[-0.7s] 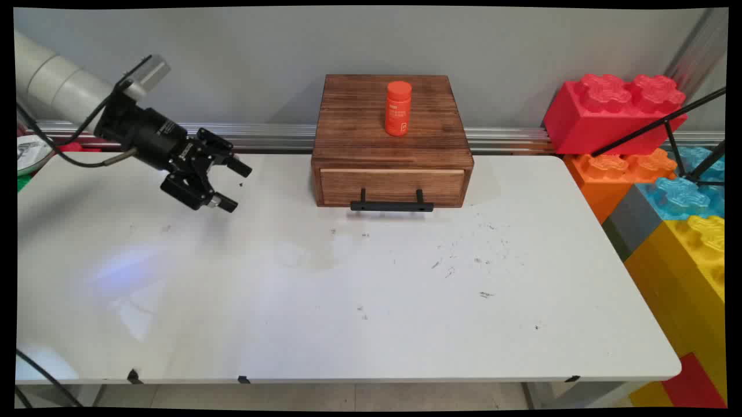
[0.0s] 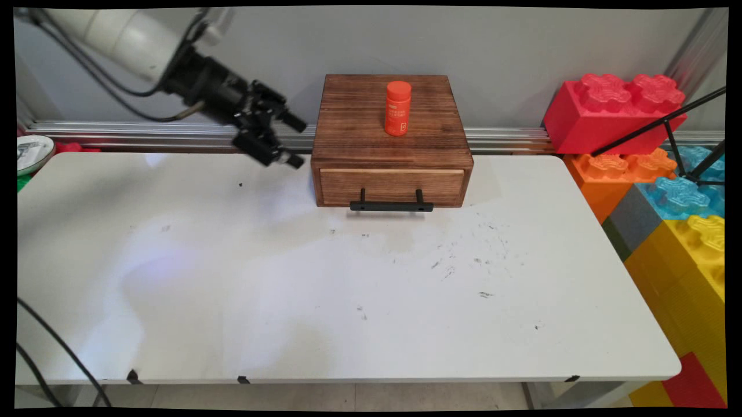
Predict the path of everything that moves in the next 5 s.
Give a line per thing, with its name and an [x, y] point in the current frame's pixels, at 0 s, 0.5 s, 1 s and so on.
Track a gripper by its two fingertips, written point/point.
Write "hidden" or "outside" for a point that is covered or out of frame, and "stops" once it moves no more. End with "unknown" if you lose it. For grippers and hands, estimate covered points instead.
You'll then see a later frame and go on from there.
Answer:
wooden drawer with black handle: [392, 188] [392, 188] [392, 188] [392, 188] [392, 188] [392, 189] [393, 193] [394, 197] [395, 204] [396, 213] [396, 222]
black robot gripper: [303, 127]/[299, 163] [339, 149]/[336, 185] [374, 171]/[373, 207] [388, 188]/[393, 224] [393, 198]/[399, 233] [394, 207]/[400, 242] [395, 215]/[401, 253] [395, 224]/[402, 263] [394, 238]/[401, 278] [393, 256]/[400, 299] [391, 274]/[398, 319]

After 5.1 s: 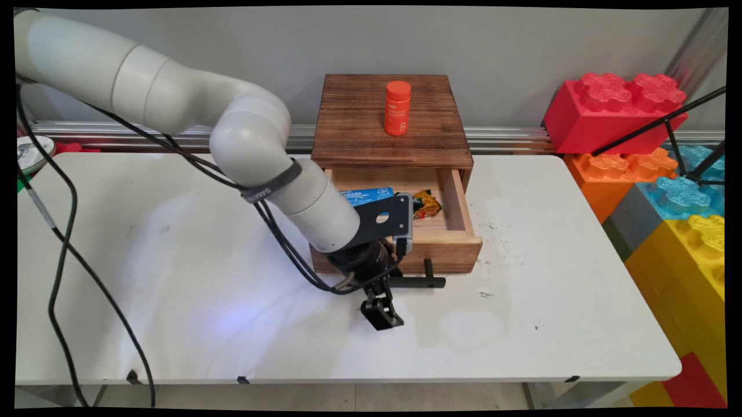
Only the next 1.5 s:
blue box: [366, 200] [366, 208] [366, 216] [365, 221]
orange and green snack packet: [420, 205] [420, 212] [420, 219] [420, 224]
black robot gripper: [391, 277]/[398, 322] [389, 289]/[394, 335] [386, 300]/[390, 349] [385, 308]/[387, 358]

